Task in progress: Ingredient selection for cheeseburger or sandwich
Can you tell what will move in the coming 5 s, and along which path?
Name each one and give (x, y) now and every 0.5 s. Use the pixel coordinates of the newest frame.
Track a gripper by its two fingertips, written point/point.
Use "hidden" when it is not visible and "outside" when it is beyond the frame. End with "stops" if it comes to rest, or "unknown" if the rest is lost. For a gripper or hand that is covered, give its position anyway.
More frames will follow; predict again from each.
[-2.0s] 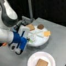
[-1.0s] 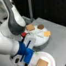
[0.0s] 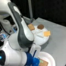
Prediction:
green lettuce leaf: (41, 61) (42, 63) (43, 64) (43, 64) (43, 63) (44, 61) stops
gripper: (39, 60)/(39, 60) (39, 63)/(39, 63) (41, 63)/(41, 63) (41, 64)/(41, 63) (41, 63)/(42, 63) outside/(43, 60) outside/(42, 59) outside/(40, 57) (36, 60)/(41, 49) (37, 44)/(43, 36) (34, 33)/(39, 27)

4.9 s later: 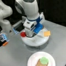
red tomato slice: (23, 34) (23, 34) (23, 34) (23, 34) (23, 34) (23, 34) (23, 34) (23, 34) (24, 34) (24, 35) (24, 37)
yellow cheese slice: (47, 34) (47, 34) (47, 34) (47, 34) (47, 34) (47, 34) (47, 34) (47, 34) (47, 34) (47, 34) (46, 32)
gripper: (34, 35)/(40, 28) (33, 32)/(39, 27) (33, 33)/(38, 28) (33, 33)/(38, 28) (31, 36)/(36, 31) (31, 36)/(36, 31) (31, 36)/(36, 31) (32, 37)/(37, 32) (33, 38)/(38, 33) (33, 38)/(37, 33) (35, 38)/(36, 33)

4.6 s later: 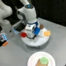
red tomato slice: (24, 35) (24, 37) (25, 39) (27, 41) (27, 41) (26, 41) (26, 40) stops
brown bread slice: hidden hidden (25, 31) (24, 33) (24, 33) (24, 32) stops
round brown burger patty: (40, 27) hidden hidden (31, 27) (31, 27) (32, 27) stops
yellow cheese slice: (47, 33) (46, 31) (45, 29) (43, 28) (42, 28) (43, 28) stops
gripper: (34, 38)/(37, 33) (35, 38)/(36, 33) (37, 38)/(35, 33) (38, 37)/(35, 33) (38, 37)/(34, 33) (38, 37)/(35, 32) (39, 35)/(36, 30) (38, 34)/(36, 28) (32, 32)/(34, 26) (25, 35)/(30, 29) (18, 39)/(24, 33)

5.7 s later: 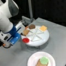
gripper: (15, 42)/(22, 35) (18, 43)/(23, 36) (20, 44)/(24, 37) (21, 44)/(26, 36) (22, 43)/(26, 36) (23, 43)/(27, 35) (24, 43)/(27, 35) (24, 42)/(27, 35) (24, 42)/(27, 34) (24, 42)/(27, 35) (25, 40)/(26, 38)

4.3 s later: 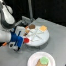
red tomato slice: (26, 40) (26, 40) (27, 40) (27, 39) (28, 36) (31, 37) (35, 44) (40, 52) (44, 58) hidden hidden
gripper: (24, 42)/(27, 35) (24, 42)/(26, 36) (26, 39)/(26, 38) (26, 39)/(26, 38) (26, 35)/(27, 34) (30, 37)/(30, 36) (35, 45)/(36, 45) (39, 51)/(39, 51) (42, 57)/(42, 57) (42, 60)/(43, 60) (42, 61)/(43, 61)

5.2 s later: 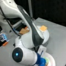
gripper: (42, 61)/(43, 61) (42, 63)/(43, 60) outside/(44, 57) (40, 65)/(44, 56) (39, 62)/(44, 52) (37, 52)/(43, 44) (36, 44)/(42, 37) (35, 38)/(42, 32) (32, 35)/(39, 30) (31, 35)/(37, 30) (31, 35)/(37, 31)

